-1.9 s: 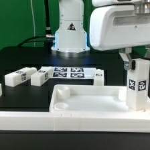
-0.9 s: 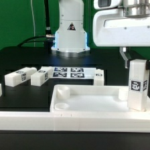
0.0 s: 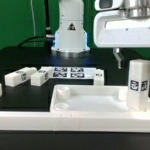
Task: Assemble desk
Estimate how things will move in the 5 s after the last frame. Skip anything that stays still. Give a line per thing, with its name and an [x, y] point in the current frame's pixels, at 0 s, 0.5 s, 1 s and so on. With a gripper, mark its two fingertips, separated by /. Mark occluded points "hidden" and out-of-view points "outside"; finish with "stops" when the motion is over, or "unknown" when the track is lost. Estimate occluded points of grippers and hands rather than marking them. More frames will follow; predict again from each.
gripper: [127, 68]/outside [125, 70]/outside [127, 71]/outside [133, 71]/[148, 69] [133, 71]/[146, 70] [132, 70]/[146, 70] [134, 70]/[147, 71] [126, 69]/outside [125, 69]/outside [127, 71]/outside [130, 72]/outside

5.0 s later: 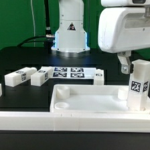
white desk leg: [139, 86] [139, 86] [139, 86] [137, 86] [135, 85] [132, 85] [130, 84] stops
white desk top: [98, 101] [98, 101] [99, 101] [97, 100] [95, 100] [93, 99] [91, 99] stops
gripper: [130, 72]/outside [136, 71]/[145, 69] [134, 70]/[147, 69] [133, 70]/[147, 70] [121, 69]/[136, 71] [116, 66]/[147, 69] [112, 48]/[144, 49] [112, 49]/[144, 50] [111, 55]/[140, 55] [109, 58]/[137, 57] [93, 62]/[118, 63]

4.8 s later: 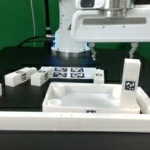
white desk leg: [99, 78] [99, 78] [99, 78] [99, 78] [99, 78] hidden hidden hidden [97, 76] [93, 67] [93, 65]
gripper: [100, 60]/[126, 60] [91, 62]/[117, 63] [83, 68]/[107, 68] [83, 68]/[107, 69] [84, 70]/[106, 71] [84, 71]/[105, 73] [86, 77]/[108, 78] [88, 79]/[109, 80] [92, 79]/[101, 80] [88, 64]/[98, 64] [87, 63]/[98, 63]

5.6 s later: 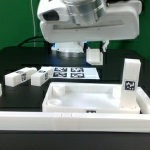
white desk leg: [130, 84] [130, 84] [130, 84] [130, 84] [130, 84] [130, 84] [130, 84] [130, 84] [130, 84] [129, 83] [128, 82]
white desk top: [91, 99] [91, 99] [91, 99] [91, 99] [91, 99] [91, 99] [91, 99] [91, 99] [91, 99] [89, 98] [88, 98]
white desk leg: [95, 57] [93, 59] [89, 62] [84, 66] [79, 69] [67, 69] [58, 70] [55, 71] [55, 76] [55, 80] [56, 81]
gripper: [88, 51]/[100, 51] [87, 52]/[99, 51] [83, 43]/[97, 41] [75, 44]/[89, 44] [71, 47]/[85, 47] [54, 48]/[69, 48] [48, 48]/[62, 49] [49, 49]/[63, 50] [50, 55]/[64, 55] [50, 59]/[64, 60] [47, 60]/[66, 62]

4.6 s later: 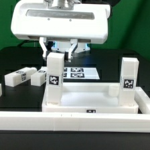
white desk leg: [128, 82] [128, 82] [128, 82] [128, 82] [128, 82] [128, 82] [128, 82] [130, 81] [133, 80] [135, 81] [135, 81]
white desk top: [89, 98] [88, 98] [88, 98] [88, 98] [88, 98] [88, 98] [88, 98] [90, 98] [92, 98] [94, 99] [94, 99]
white desk leg: [55, 81] [57, 81] [57, 81] [57, 81] [57, 81] [57, 81] [57, 81] [57, 81] [58, 81] [61, 81] [64, 82]
gripper: [50, 60]/[64, 61] [43, 60]/[69, 62] [39, 57]/[70, 59] [39, 55]/[70, 57] [45, 61]/[76, 60] [43, 64]/[74, 62] [44, 64]/[70, 63] [49, 64]/[63, 63] [50, 63]/[63, 63] [56, 63]/[63, 64] [58, 63]/[65, 65]

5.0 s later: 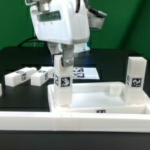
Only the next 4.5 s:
white desk leg: [135, 81] [135, 81] [135, 81] [135, 81] [135, 81] [135, 81] [135, 81] [134, 79] [132, 78] [132, 78]
white desk top: [94, 99] [94, 99] [94, 99] [94, 99] [94, 99] [94, 99] [94, 99] [92, 98] [90, 98] [90, 98]
gripper: [58, 63]/[65, 65] [52, 63]/[73, 65] [47, 64]/[77, 65] [48, 67]/[80, 66] [50, 69]/[78, 66] [56, 68]/[70, 67] [56, 68]/[70, 68] [58, 68]/[70, 69] [59, 68]/[68, 70] [52, 69]/[77, 71]

